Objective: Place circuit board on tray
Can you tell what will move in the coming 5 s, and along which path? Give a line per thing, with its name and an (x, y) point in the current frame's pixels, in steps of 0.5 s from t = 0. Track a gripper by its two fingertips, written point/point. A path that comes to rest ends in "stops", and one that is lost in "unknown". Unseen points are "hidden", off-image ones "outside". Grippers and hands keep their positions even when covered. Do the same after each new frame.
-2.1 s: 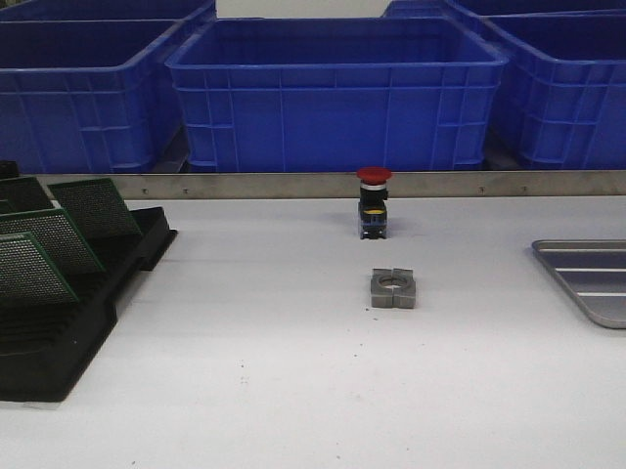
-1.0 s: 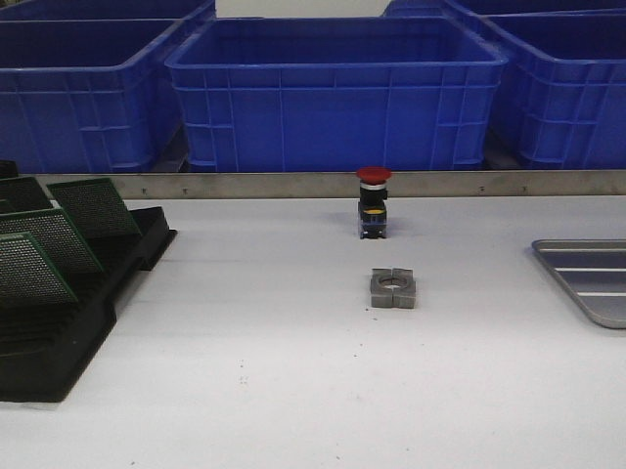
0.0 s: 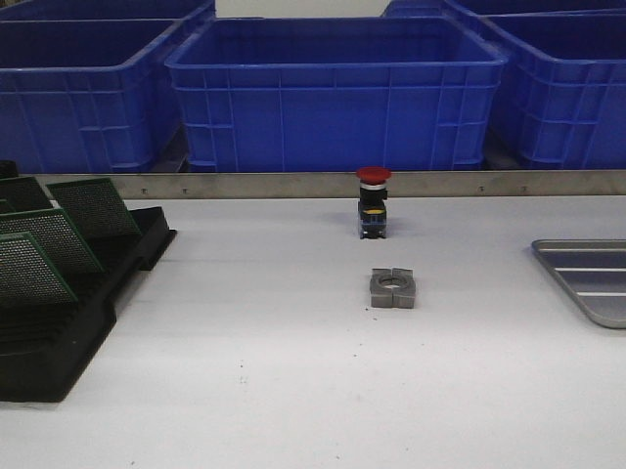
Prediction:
green perforated circuit board: hidden hidden hidden hidden (2, 254) (93, 186) (201, 140) stops
robot's left gripper: outside outside outside outside outside (110, 150)/(110, 150) (200, 108)/(200, 108) stops
robot's right gripper: outside outside outside outside outside outside outside outside outside (473, 166)/(469, 149) (274, 143)/(292, 138)

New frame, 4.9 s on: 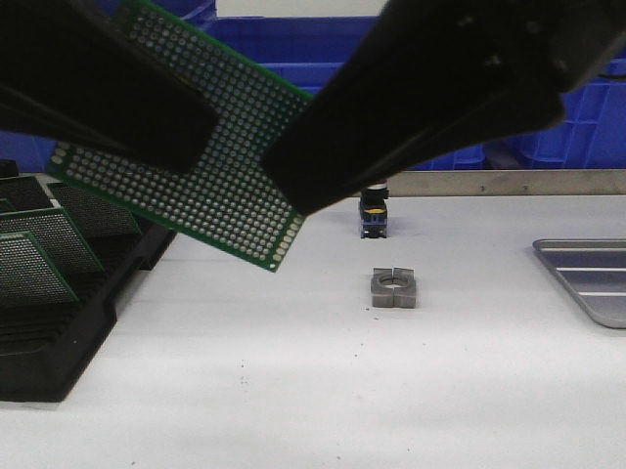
green perforated circuit board: (201, 135) (201, 141) (310, 186) (524, 218) (616, 212) (620, 248) (623, 285) (624, 292) stops
green perforated circuit board: (18, 271) (18, 271) (18, 271) (18, 271) (18, 271) (18, 271) (18, 271) (17, 270) (16, 268) (9, 249) (99, 188)
robot's left gripper: (201, 106)/(201, 106) (203, 101)/(204, 102) (202, 90)/(210, 101) (201, 86)/(213, 97) (201, 86)/(213, 97) (199, 87)/(211, 100) (51, 113)/(43, 175) outside (12, 256)/(10, 283) (1, 237)/(1, 238) (119, 166)/(119, 167)
robot's right gripper: (299, 137)/(316, 131) (277, 161)/(278, 161) (355, 230)/(355, 230) (557, 187)/(558, 188) outside (617, 218)/outside (613, 217)/outside (613, 217)/outside (612, 219)/outside (613, 210)/outside (533, 174)/(559, 155)

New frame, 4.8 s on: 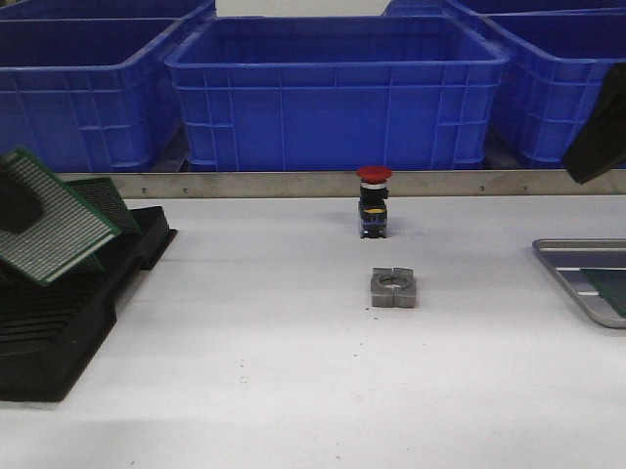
green perforated circuit board: (32, 216) (200, 147) (209, 134) (214, 126) (233, 163) (347, 190) (520, 196) (624, 243) (624, 285) stops
robot's left gripper: (33, 194)/(33, 195) (199, 119)/(199, 119) (211, 100)/(211, 100) (212, 97)/(212, 97) (215, 84)/(213, 103) (214, 84)/(213, 104) (214, 84)/(213, 104) (214, 84)/(214, 104) (198, 75)/(201, 93) outside outside
robot's right gripper: (585, 154)/outside (449, 185)/(449, 163) (304, 141)/(316, 118) (266, 153)/(268, 152) (267, 159)/(267, 158) (366, 244)/(367, 243) (583, 181)/(584, 182) outside outside outside outside

